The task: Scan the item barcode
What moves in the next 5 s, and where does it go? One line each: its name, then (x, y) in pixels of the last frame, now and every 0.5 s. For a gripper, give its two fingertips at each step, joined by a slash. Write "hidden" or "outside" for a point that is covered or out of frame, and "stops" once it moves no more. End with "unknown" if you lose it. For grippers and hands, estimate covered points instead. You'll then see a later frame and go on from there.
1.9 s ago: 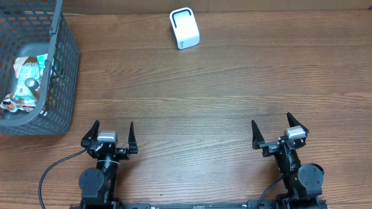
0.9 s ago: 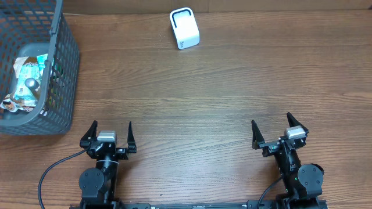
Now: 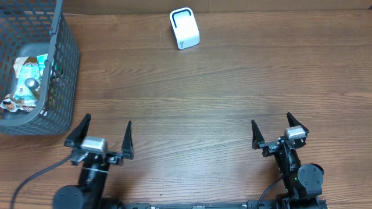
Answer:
yellow bottle with silver cap: (35, 89) hidden hidden (35, 89) (35, 89) hidden hidden hidden (29, 81) (52, 76) (90, 69)
robot's left gripper: (90, 114)/(128, 120) (75, 71)/(118, 79) (61, 42)/(103, 45) outside/(27, 51) outside/(22, 70) (19, 87)/(44, 79) (33, 88)/(51, 82) (37, 87)/(51, 83) (34, 84)/(45, 80) outside (8, 10)/(23, 8)

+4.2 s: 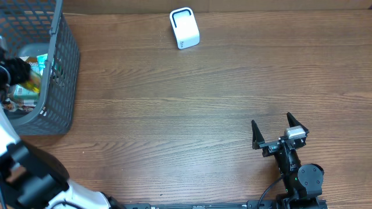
yellow bottle with silver cap: (29, 81) (67, 74) (105, 66) (143, 59) (174, 73) (208, 87) (209, 89) (214, 93) (213, 95) (217, 98) (220, 101)
robot's left gripper: (18, 71)/(29, 67) outside (55, 17)/(69, 16) (133, 44)/(145, 44) (171, 60)/(181, 60) (203, 72)/(213, 72) (204, 75)/(214, 75) (210, 79)/(220, 80) (209, 83)/(219, 83) (212, 85)/(222, 85) (217, 89)/(227, 89)

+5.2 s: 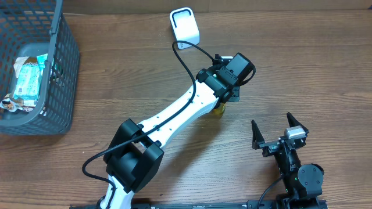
robot's left gripper: (217, 89)/(227, 90) (217, 91)/(227, 91) (216, 91)/(228, 91) (218, 89)/(229, 90) (212, 88)/(238, 89) (217, 52)/(249, 54) (94, 3)/outside outside/(33, 15) (13, 60)/(40, 44) (34, 74)/(59, 61) (41, 73)/(62, 63)

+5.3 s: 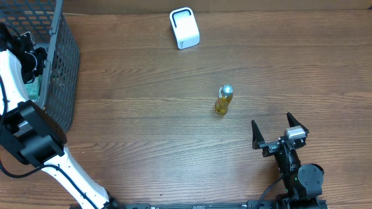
white jar with green lid: (49, 67) hidden hidden hidden hidden hidden hidden (157, 73) hidden hidden hidden
robot's left gripper: (39, 74)/(61, 62) (33, 73)/(58, 60) (38, 73)/(62, 61) (47, 75)/(63, 68) (40, 68)/(56, 61) outside/(1, 8) (80, 46)/(102, 41) (146, 64)/(166, 62) (168, 68)/(187, 66) (185, 73)/(204, 71) (184, 81)/(202, 79)

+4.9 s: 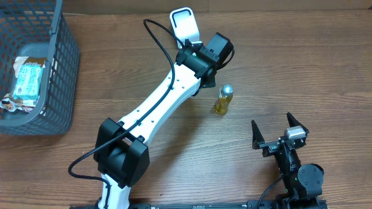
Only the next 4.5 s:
white jar with green lid: hidden hidden (195, 86) (195, 91) (195, 94) stops
robot's left gripper: (183, 80)/(201, 78) (184, 83)/(202, 82) (186, 80)/(204, 79) (185, 87)/(202, 86) (185, 90)/(202, 89) (186, 90)/(203, 89) (183, 90)/(205, 89) (180, 87)/(204, 85) (179, 77)/(198, 74) (181, 81)/(195, 79)

